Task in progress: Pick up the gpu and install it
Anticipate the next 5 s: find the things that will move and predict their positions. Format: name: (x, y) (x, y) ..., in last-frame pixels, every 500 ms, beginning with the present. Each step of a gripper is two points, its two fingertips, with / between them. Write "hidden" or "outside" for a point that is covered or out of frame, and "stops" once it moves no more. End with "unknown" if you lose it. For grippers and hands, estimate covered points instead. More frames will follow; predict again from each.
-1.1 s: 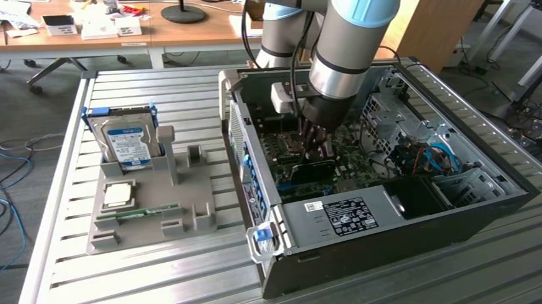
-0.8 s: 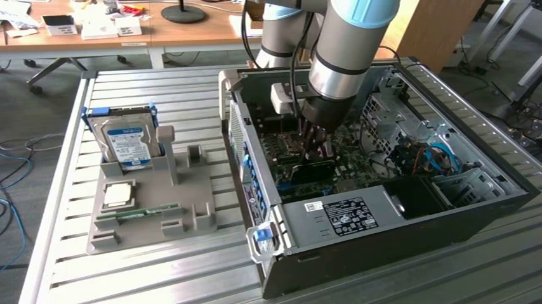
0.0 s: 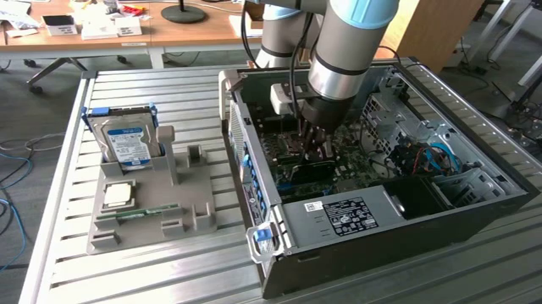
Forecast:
gripper: (305, 163)/(305, 163) (304, 163)/(305, 163) (304, 163)/(304, 163) (304, 163)/(304, 163) (305, 161)/(305, 161) (306, 157)/(306, 158) (307, 153)/(307, 153) (308, 148)/(308, 149) (310, 144)/(310, 145) stops

